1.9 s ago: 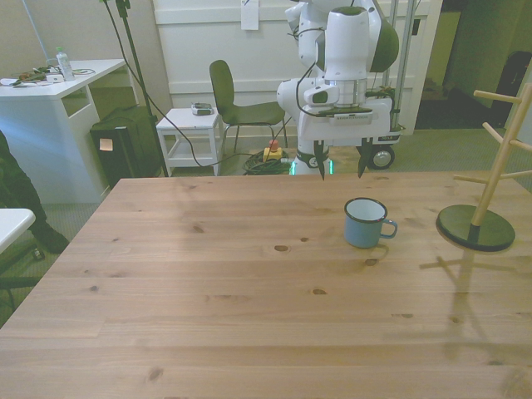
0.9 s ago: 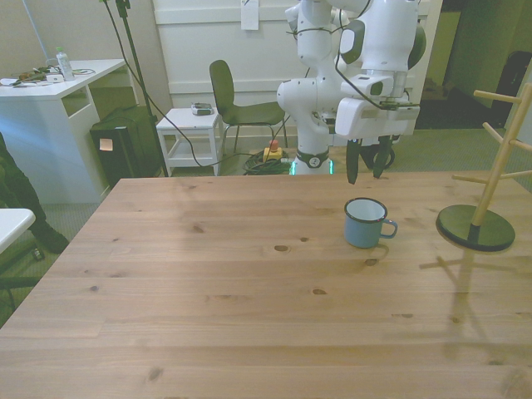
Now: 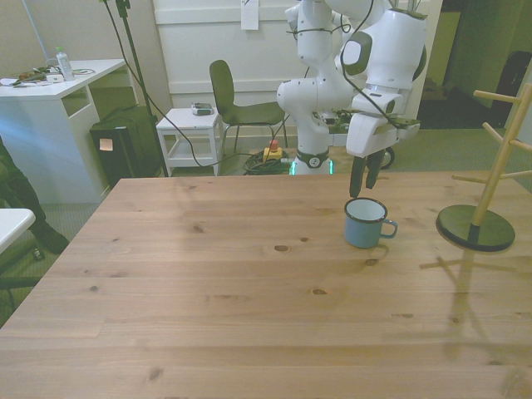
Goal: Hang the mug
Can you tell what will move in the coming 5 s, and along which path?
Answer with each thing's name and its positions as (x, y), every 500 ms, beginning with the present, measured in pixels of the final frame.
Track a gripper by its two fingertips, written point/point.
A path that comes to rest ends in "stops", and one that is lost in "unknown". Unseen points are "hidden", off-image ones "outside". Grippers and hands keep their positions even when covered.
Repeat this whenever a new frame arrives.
blue enamel mug: (367, 223) (367, 223) (367, 223) (367, 223) (367, 223) (357, 222) (348, 220) (352, 206) (364, 178) (374, 159) (383, 139)
robot gripper: (353, 198)/(369, 189) (354, 204)/(366, 194) (358, 207)/(366, 197) (356, 212)/(361, 201) (353, 212)/(357, 204) (350, 211)/(352, 207) (348, 210)/(349, 209) (352, 196)/(352, 195) (364, 169)/(365, 167) (375, 149)/(375, 147) (384, 128)/(384, 126)

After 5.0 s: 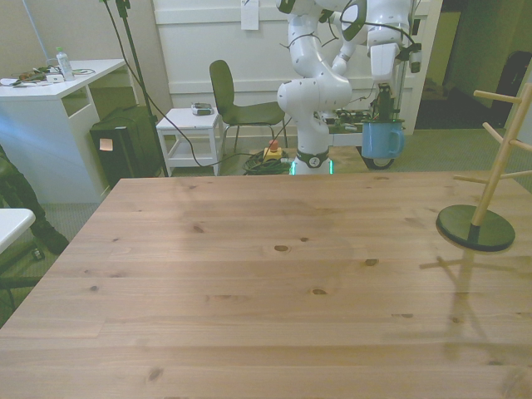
blue enamel mug: (383, 139) (386, 111) (393, 94) (395, 85) (399, 78) (409, 82) (419, 86) (432, 89) (444, 94) (450, 98) (460, 99)
robot gripper: (384, 128)/(384, 126) (389, 101)/(389, 100) (397, 82)/(396, 81) (400, 72)/(399, 71) (404, 64)/(403, 63) (414, 68)/(413, 67) (424, 72)/(423, 71) (436, 75)/(435, 74) (448, 80)/(446, 80) (452, 84)/(450, 83) (462, 85)/(460, 84)

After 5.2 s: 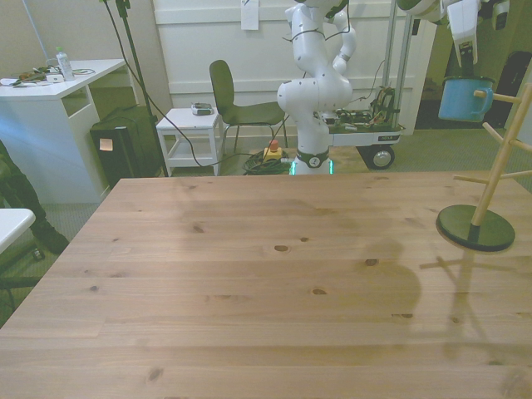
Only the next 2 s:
blue enamel mug: (466, 99) (472, 105) (476, 109) (478, 111) (482, 120)
robot gripper: (468, 85)/(466, 84) (471, 91)/(469, 90) (474, 94)/(472, 93) (477, 95)/(475, 94) (481, 98)/(472, 92)

